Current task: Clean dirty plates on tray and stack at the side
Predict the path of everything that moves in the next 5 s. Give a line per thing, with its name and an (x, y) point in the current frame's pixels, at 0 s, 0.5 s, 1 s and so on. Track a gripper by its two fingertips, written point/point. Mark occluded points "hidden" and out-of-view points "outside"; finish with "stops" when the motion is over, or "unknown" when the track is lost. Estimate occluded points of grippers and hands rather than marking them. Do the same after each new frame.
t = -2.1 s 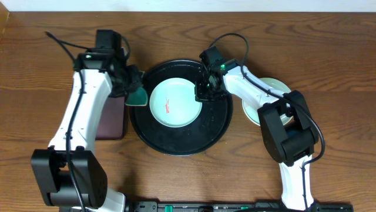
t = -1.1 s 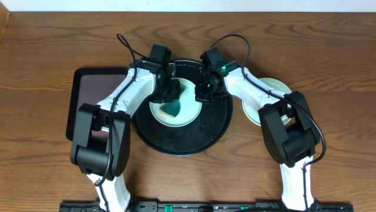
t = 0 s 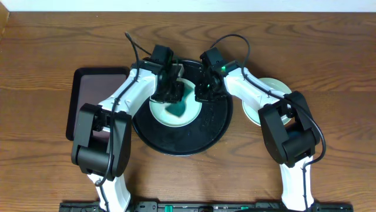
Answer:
pale green plate: (176, 102) (176, 102) (175, 102) (180, 94) (187, 83) (196, 80) (206, 82) (223, 87) (243, 94) (263, 101) (267, 102)
green and yellow sponge: (179, 101) (166, 100) (172, 104) (150, 91) (128, 84) (119, 82) (119, 82) (116, 84) (111, 88) (106, 92) (106, 104)
robot's left gripper: (179, 98)/(179, 98) (160, 102)/(161, 102) (171, 100)/(172, 100) (128, 75)/(129, 74) (115, 78)/(116, 77) (115, 78)/(116, 77) (115, 78)/(116, 77) (115, 79)/(116, 78) (112, 80)/(113, 80) (103, 84)/(105, 84) (101, 101)/(103, 100)
robot's right gripper: (200, 100)/(200, 100) (200, 100)/(200, 100) (200, 100)/(200, 100) (202, 101)/(202, 101) (213, 81)/(213, 81) (212, 76)/(212, 76) (221, 81)/(221, 81) (284, 78)/(284, 78) (295, 107)/(295, 107) (284, 100)/(303, 106) (272, 78)/(302, 82)

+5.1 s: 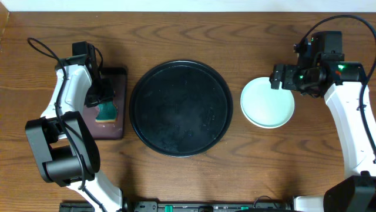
robot's left gripper: (98, 103)/(107, 100) (96, 92)/(111, 87) (88, 83)/(109, 75) (88, 83)/(109, 75) (88, 83)/(109, 75) (88, 83)/(109, 75) (88, 83)/(109, 75) (88, 83)/(109, 75) (88, 83)/(110, 75) (85, 69)/(110, 65) (97, 108)/(121, 106)
robot's right gripper: (271, 79)/(300, 82) (275, 76)/(306, 80) (300, 77)/(340, 81) (307, 105)/(349, 108) (316, 92)/(360, 97) (293, 115)/(329, 118) (280, 118)/(310, 120) stops

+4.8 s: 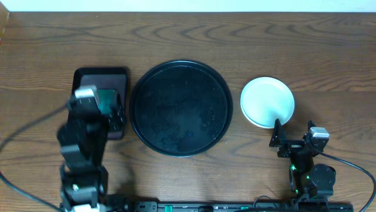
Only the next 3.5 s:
robot's left gripper: (92, 95)/(117, 92) (102, 118)/(125, 116) (102, 121)/(125, 120) stops

